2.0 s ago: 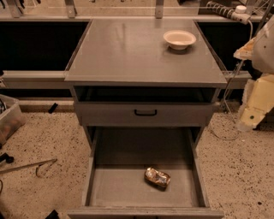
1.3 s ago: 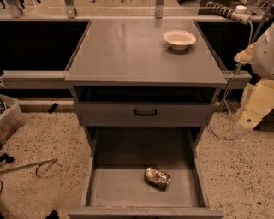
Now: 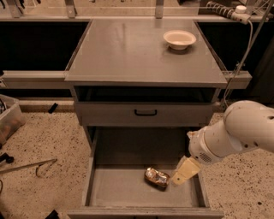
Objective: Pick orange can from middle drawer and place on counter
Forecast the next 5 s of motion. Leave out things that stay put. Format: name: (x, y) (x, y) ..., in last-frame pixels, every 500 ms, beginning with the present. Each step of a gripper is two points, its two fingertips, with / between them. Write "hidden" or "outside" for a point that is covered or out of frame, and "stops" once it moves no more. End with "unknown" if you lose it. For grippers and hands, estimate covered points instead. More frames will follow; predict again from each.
robot gripper with yellow fingers: (173, 184)/(188, 135) (171, 187)/(187, 139) (164, 188)/(181, 144) (154, 188)/(171, 150) (150, 187)/(167, 153) (147, 187)/(165, 155) (144, 188)/(161, 158) (143, 189)/(160, 160) (144, 192)/(160, 165) (147, 191)/(159, 169) (149, 189)/(158, 171)

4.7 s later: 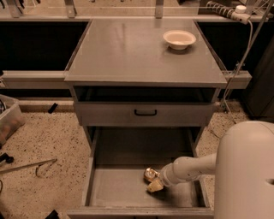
orange can: (157, 177) (156, 177) (156, 177) (154, 168) (152, 159) (149, 144) (144, 117) (140, 98) (140, 85) (139, 66) (138, 47)
robot gripper with yellow fingers: (148, 190)/(158, 171) (149, 189)/(158, 170) (151, 187)/(158, 170) (150, 179)/(157, 161) (148, 171)/(156, 152) (146, 158)/(154, 136) (141, 132)/(149, 106) (138, 115)/(145, 87) (138, 102)/(144, 74) (136, 82)/(143, 55) (135, 62)/(142, 36)

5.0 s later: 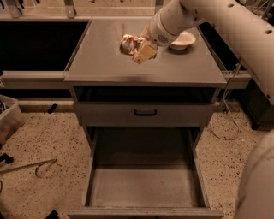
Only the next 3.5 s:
orange can: (138, 47) (141, 49) (143, 53) (144, 58) stops
robot gripper with yellow fingers: (135, 62)/(142, 36) (138, 63)/(145, 40) (140, 66)/(146, 45) (141, 70)/(147, 50) (141, 71)/(148, 51) (141, 71)/(148, 51) (141, 71)/(148, 51) (141, 75)/(149, 47)

